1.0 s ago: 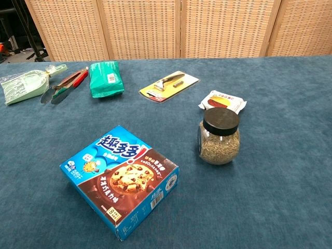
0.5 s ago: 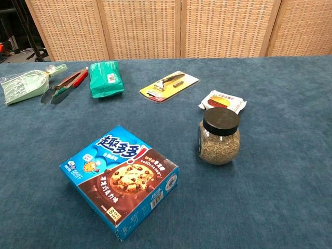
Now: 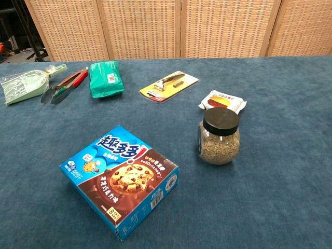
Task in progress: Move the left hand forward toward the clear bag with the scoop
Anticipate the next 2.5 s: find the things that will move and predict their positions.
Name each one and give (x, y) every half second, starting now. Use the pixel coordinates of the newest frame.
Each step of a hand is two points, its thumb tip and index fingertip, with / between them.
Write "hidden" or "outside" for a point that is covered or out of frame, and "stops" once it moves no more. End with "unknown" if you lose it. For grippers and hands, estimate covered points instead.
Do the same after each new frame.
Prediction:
five-fingered robot hand: outside outside outside (14, 36)/(0, 54) (32, 59)/(3, 77) (49, 80)/(17, 98)

